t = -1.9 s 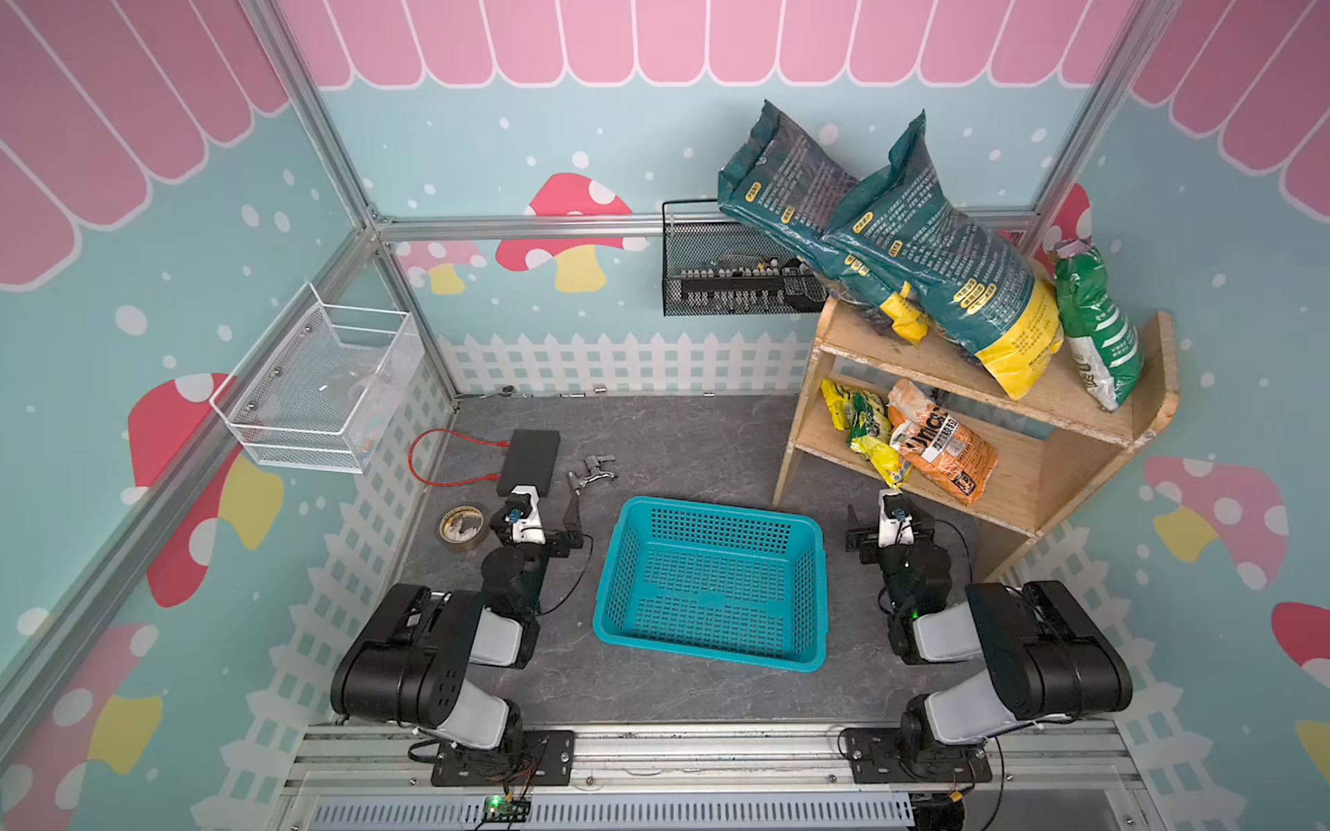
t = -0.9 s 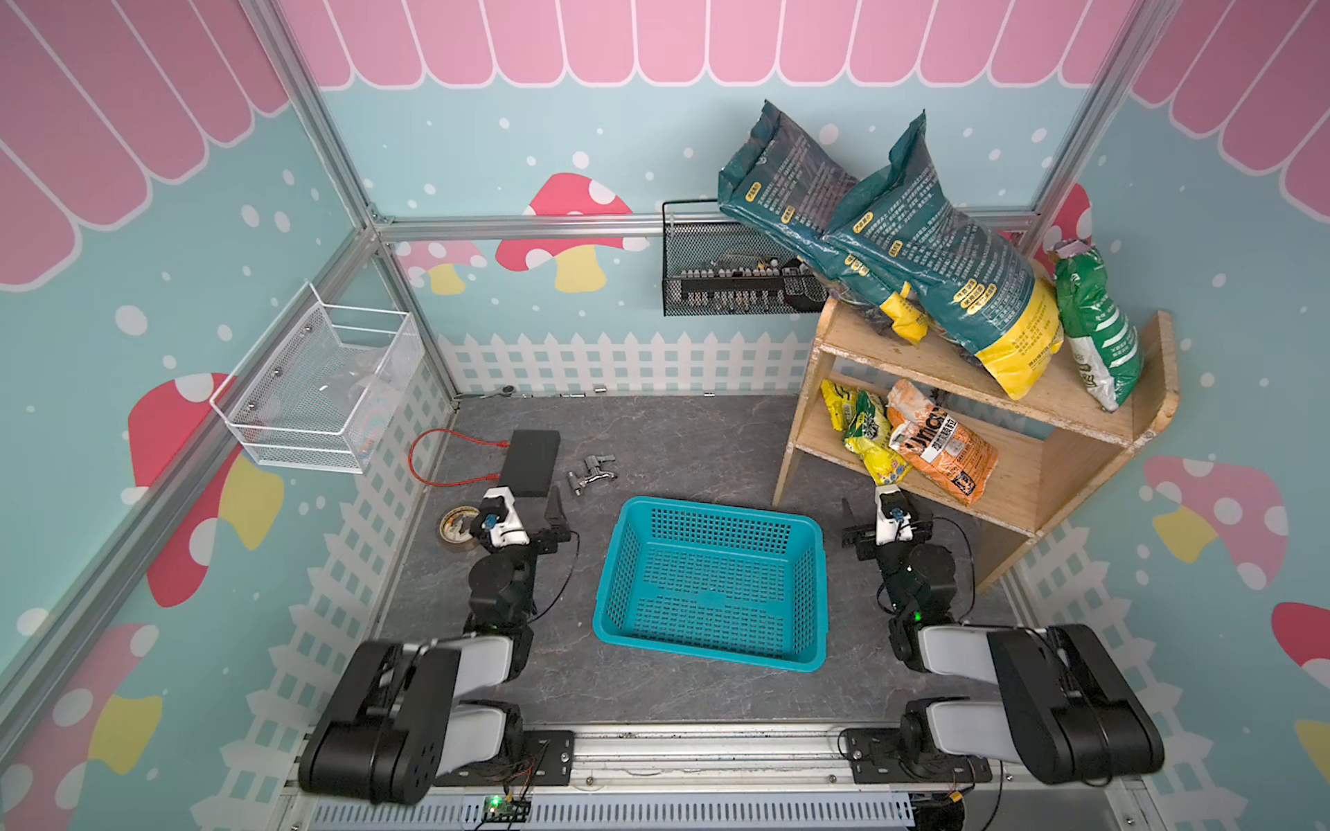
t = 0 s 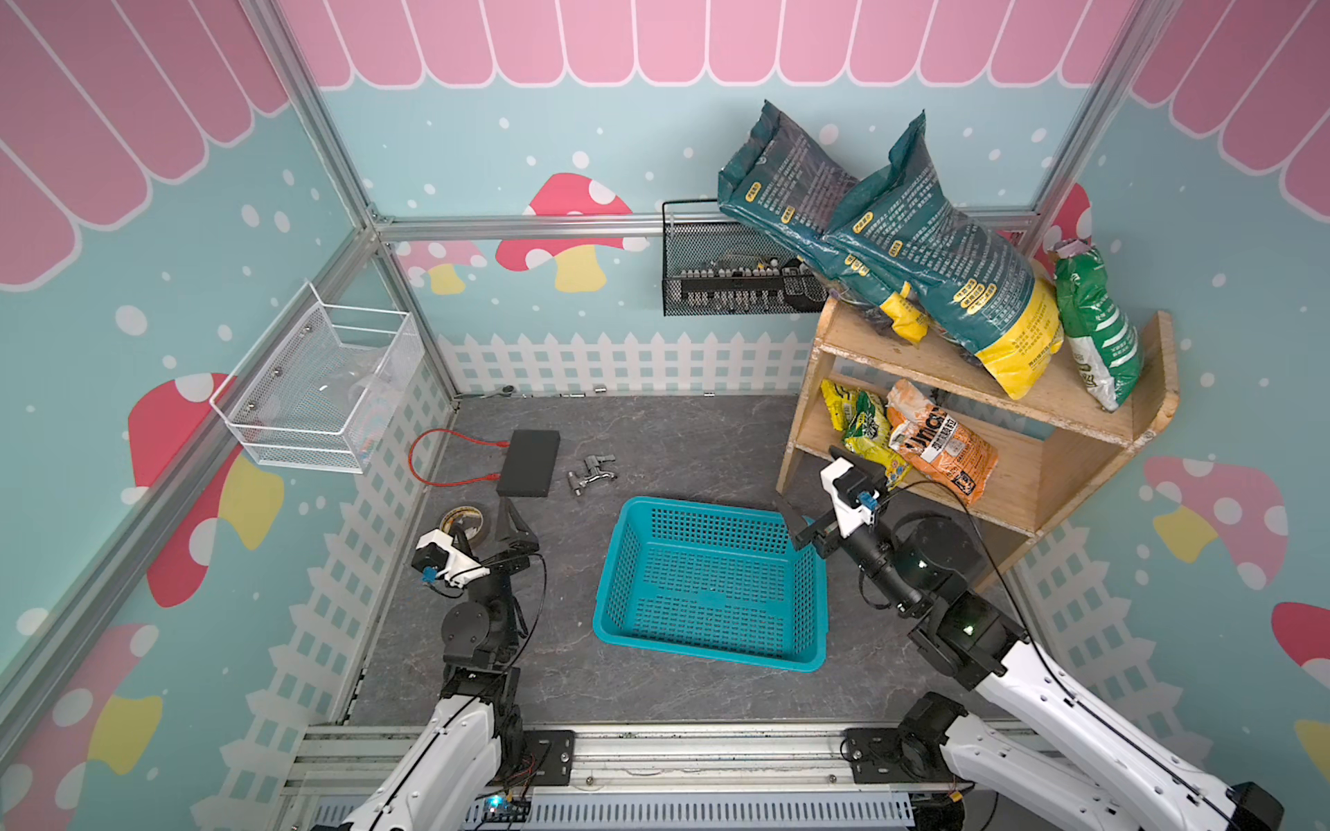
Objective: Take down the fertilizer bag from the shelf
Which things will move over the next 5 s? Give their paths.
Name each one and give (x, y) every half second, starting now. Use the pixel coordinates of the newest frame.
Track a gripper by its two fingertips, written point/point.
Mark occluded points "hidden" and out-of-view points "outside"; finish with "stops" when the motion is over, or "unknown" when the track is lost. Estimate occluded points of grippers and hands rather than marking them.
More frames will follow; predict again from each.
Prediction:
small green and white fertilizer bag: (1097, 324) (1097, 324) hidden hidden (1097, 324) (1097, 324) (1097, 324) (1091, 342) (1084, 365) (986, 413) (894, 452)
right gripper: (779, 494)/(835, 447) (881, 366)/(968, 357) (971, 312)/(1064, 307) (1005, 285)/(1088, 281) (1031, 264)/(1105, 264) (1049, 258)/(1105, 260) (1067, 259)/(1097, 260) (1090, 279)/(1112, 276) (1114, 302)/(1133, 297) (1021, 356)/(1036, 350) (919, 403)/(933, 396)

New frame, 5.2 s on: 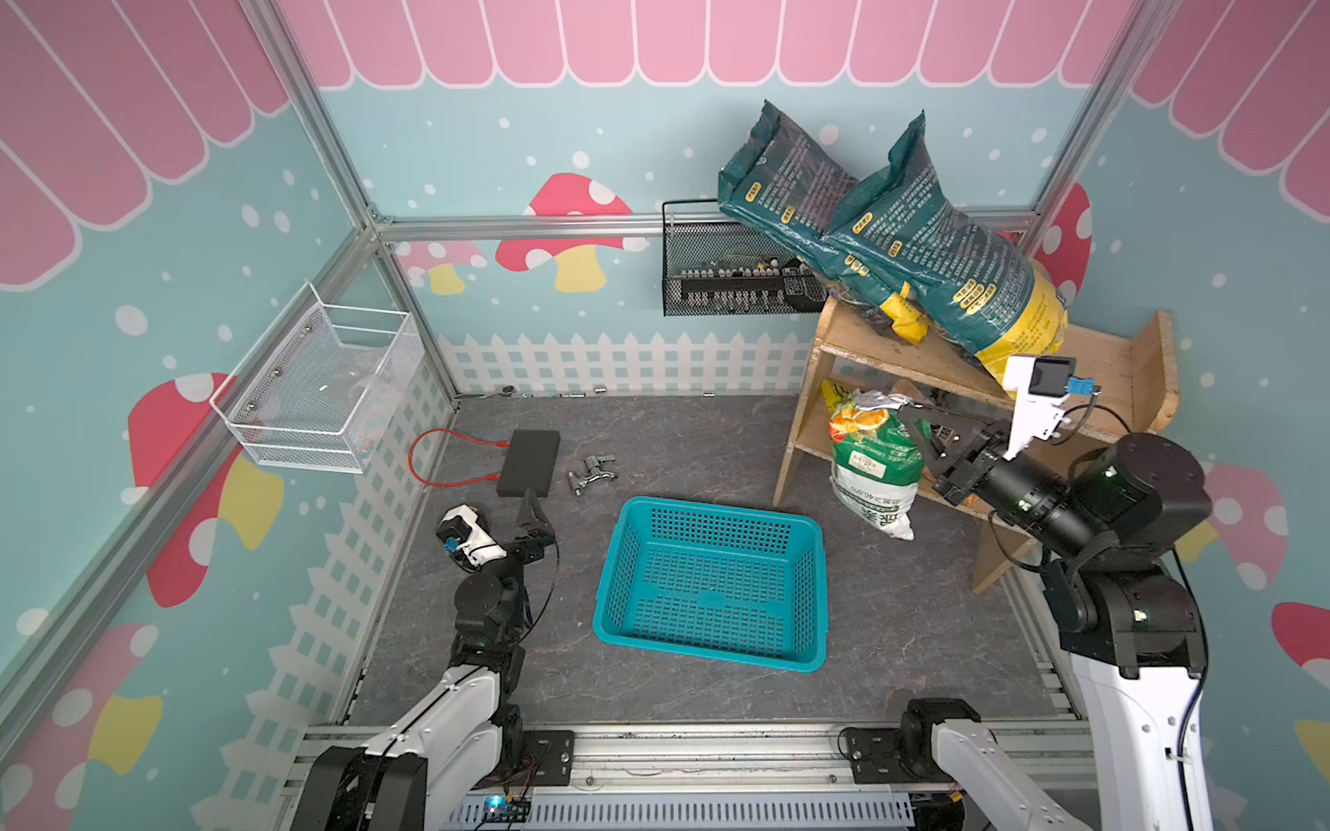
small green and white fertilizer bag: (875, 461) (779, 507) (725, 513) (698, 518) (673, 525) (661, 522) (659, 521) (654, 530) (651, 536) (650, 530) (648, 521)
turquoise plastic basket: (713, 582) (713, 582) (713, 582) (713, 582) (712, 582) (711, 573) (711, 563) stops
left gripper: (470, 507)/(530, 490) (470, 507)/(530, 490) (470, 507)/(530, 490) (470, 507)/(530, 490) (466, 447)/(524, 445) (512, 445)/(552, 444) (535, 470)/(564, 463) stops
right gripper: (898, 413)/(910, 407) (773, 470)/(785, 463) (715, 476)/(727, 470) (682, 483)/(694, 478) (656, 493)/(668, 489) (641, 493)/(653, 489) (618, 492)/(657, 488) (612, 474)/(669, 469) (604, 487)/(653, 472) (601, 500)/(643, 478) (609, 492)/(649, 472)

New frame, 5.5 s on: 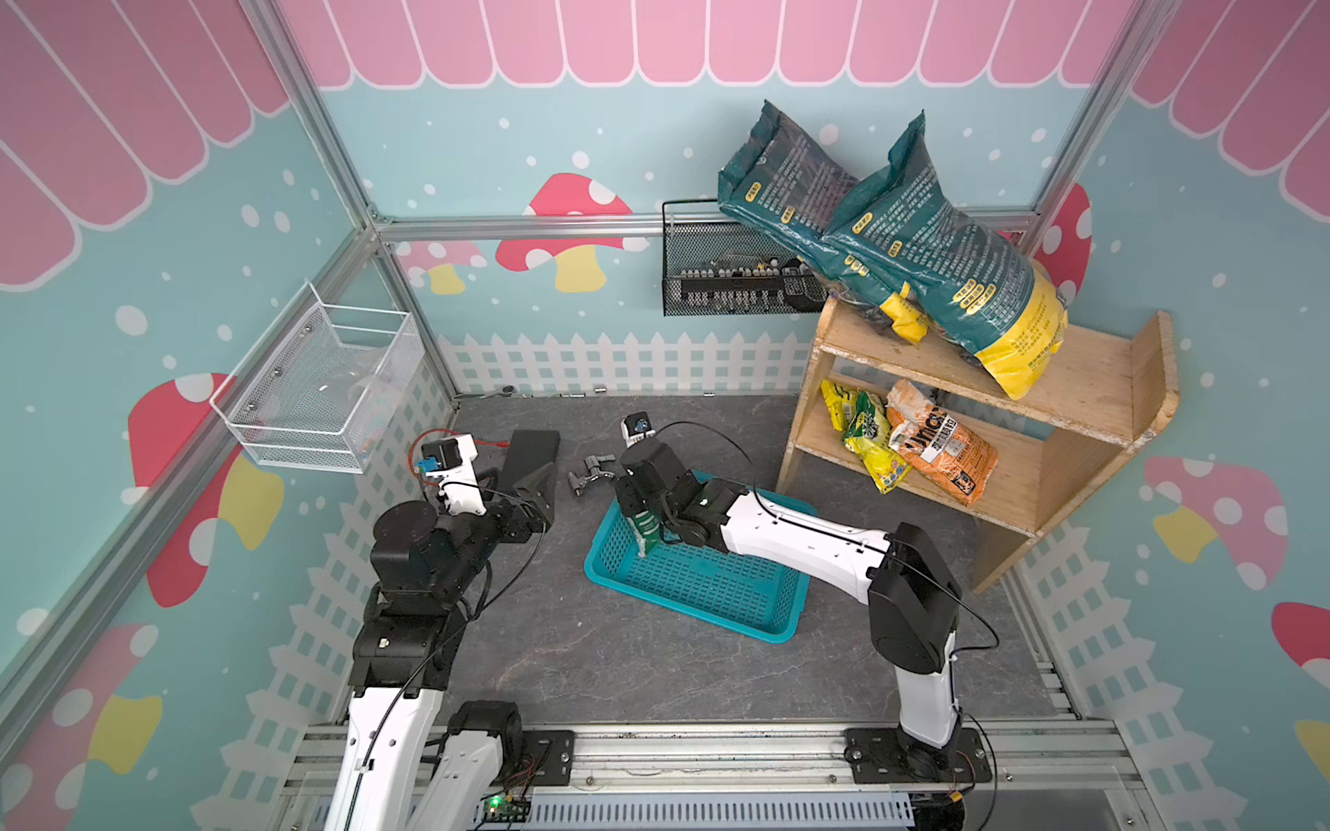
large teal and yellow fertilizer bag: (950, 264) (950, 264) (950, 264) (950, 264) (950, 264) (952, 263) (959, 262) (968, 261) (987, 260) (976, 271) (965, 282)
right gripper: (617, 484)/(655, 465) (603, 476)/(651, 457) (651, 393)/(713, 388) (770, 304)/(852, 292) (800, 280)/(891, 245) (805, 273)/(887, 234) (831, 260)/(907, 224) (864, 251)/(915, 224) (898, 245)/(927, 229) (921, 259)/(949, 249) (944, 272)/(972, 268)

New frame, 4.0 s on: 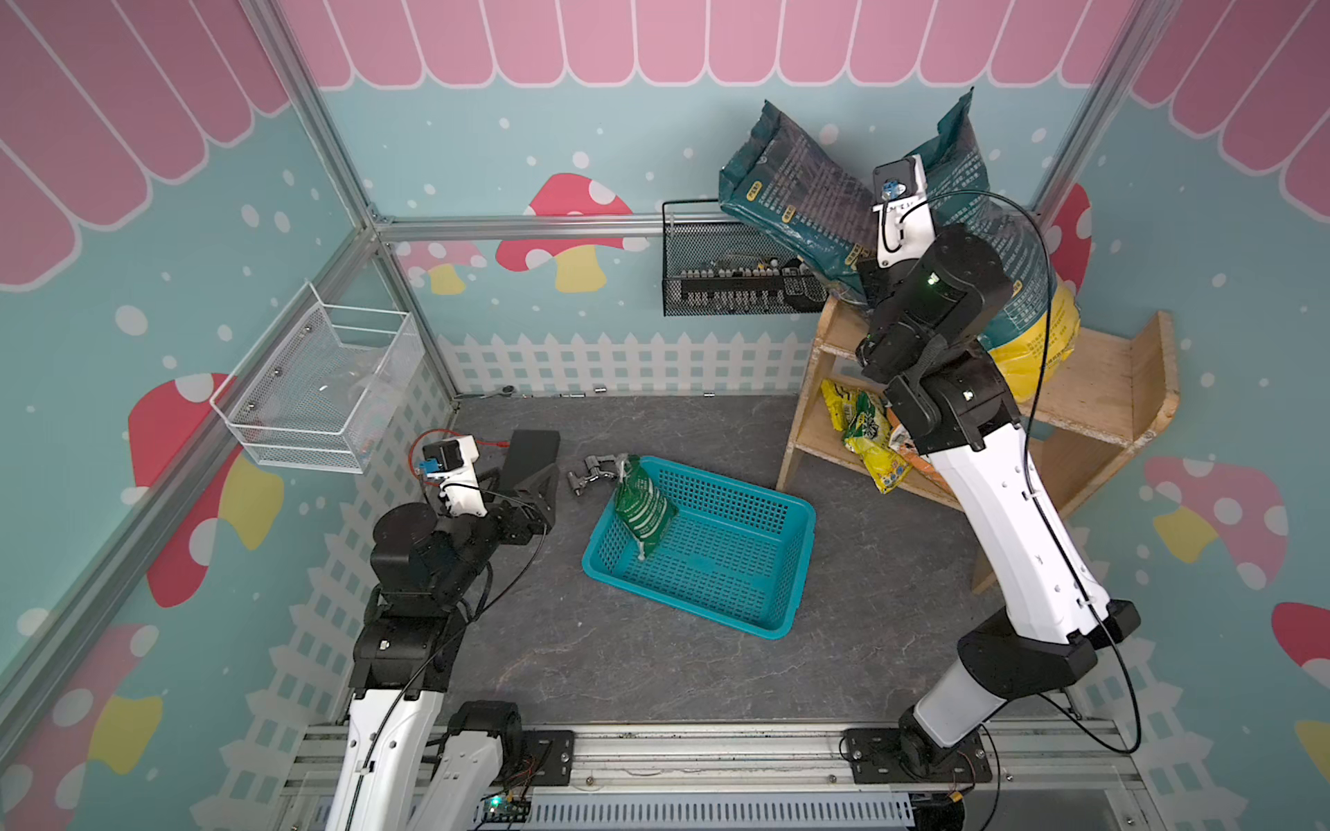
large teal and yellow fertilizer bag: (987, 260) (976, 271) (965, 282) (913, 315) (800, 379) (688, 444) (674, 463) (681, 472) (668, 485) (659, 488) (641, 485)
right gripper: (898, 245)/(927, 229) (921, 259)/(949, 249) (944, 272)/(972, 268) (911, 304)/(937, 303) (794, 364)/(817, 361) (676, 424)/(697, 419) (663, 438)/(684, 433) (670, 445)/(691, 440) (654, 462)/(675, 457) (634, 473)/(659, 466) (592, 499)/(640, 480)

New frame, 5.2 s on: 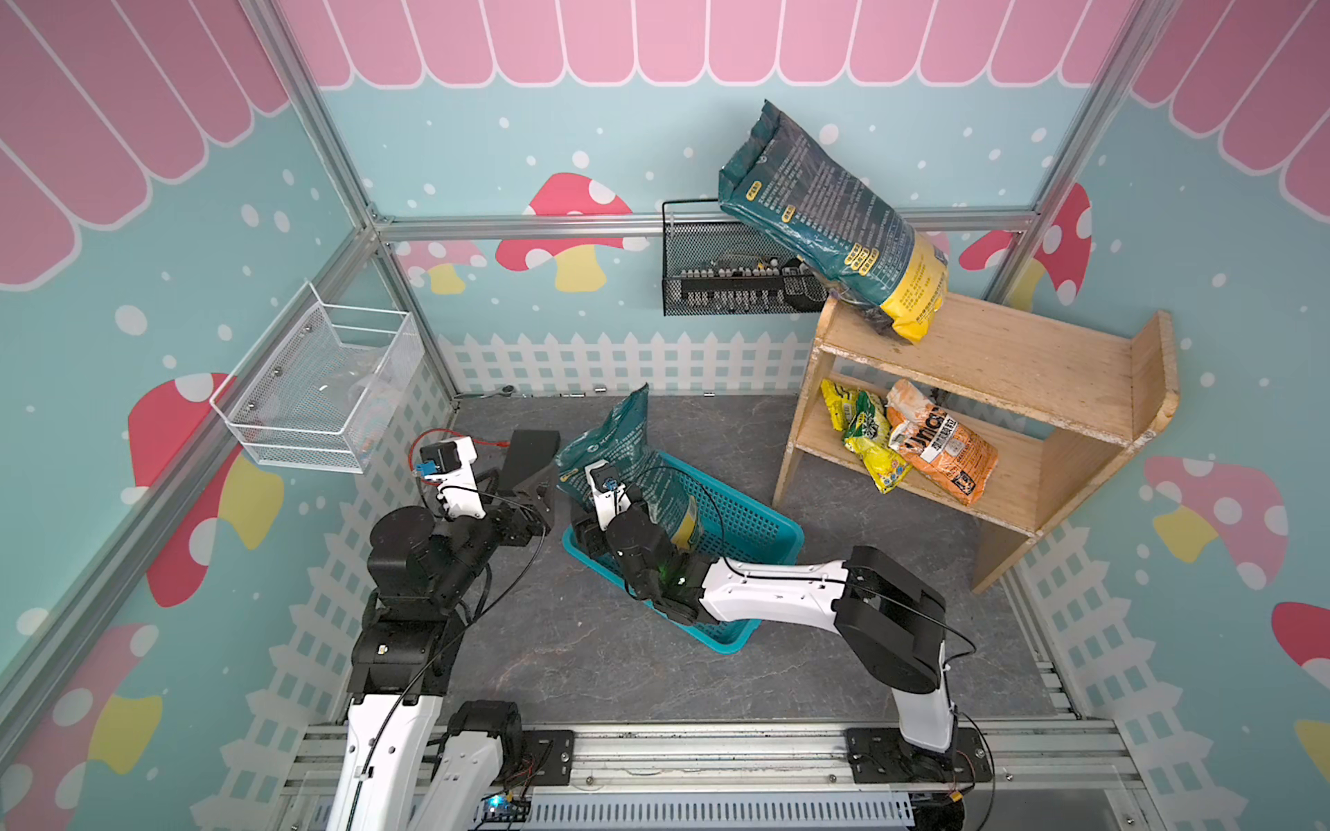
large teal and yellow fertilizer bag: (634, 484) (669, 519) (705, 553) (740, 588) (736, 588) (721, 574) (697, 554) (640, 515) (637, 515) (638, 504) (635, 494)
right gripper: (576, 509)/(632, 486) (635, 508)/(687, 492) (693, 508)/(743, 499) (752, 507)/(798, 505) (781, 588)/(802, 561) (756, 567)/(771, 547) (712, 532)/(722, 519) (603, 451)/(615, 443) (591, 456)/(605, 448) (581, 445)/(596, 439) (603, 418)/(616, 400)

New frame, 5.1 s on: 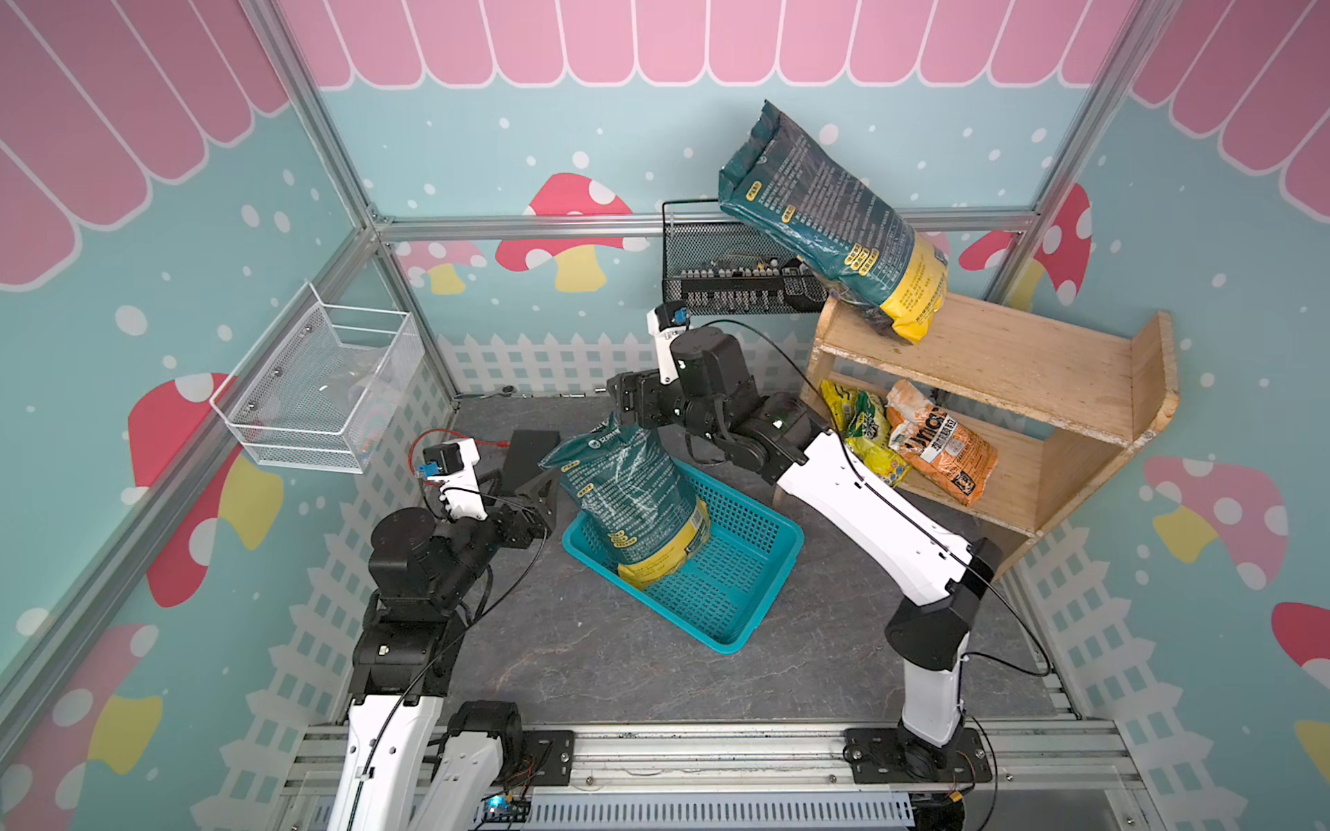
large teal and yellow fertilizer bag: (835, 224) (835, 224) (835, 224) (835, 224) (841, 221) (846, 218) (885, 236) (843, 251) (796, 276) (744, 315) (715, 415)
right gripper: (609, 411)/(621, 391) (648, 332)/(702, 322) (715, 291)/(806, 245) (756, 253)/(846, 210) (775, 244)/(835, 214) (794, 235)/(825, 218) (870, 258)/(897, 254) (824, 325)/(849, 321) (778, 373)/(803, 367) (734, 395)/(759, 389) (713, 430)/(738, 422)

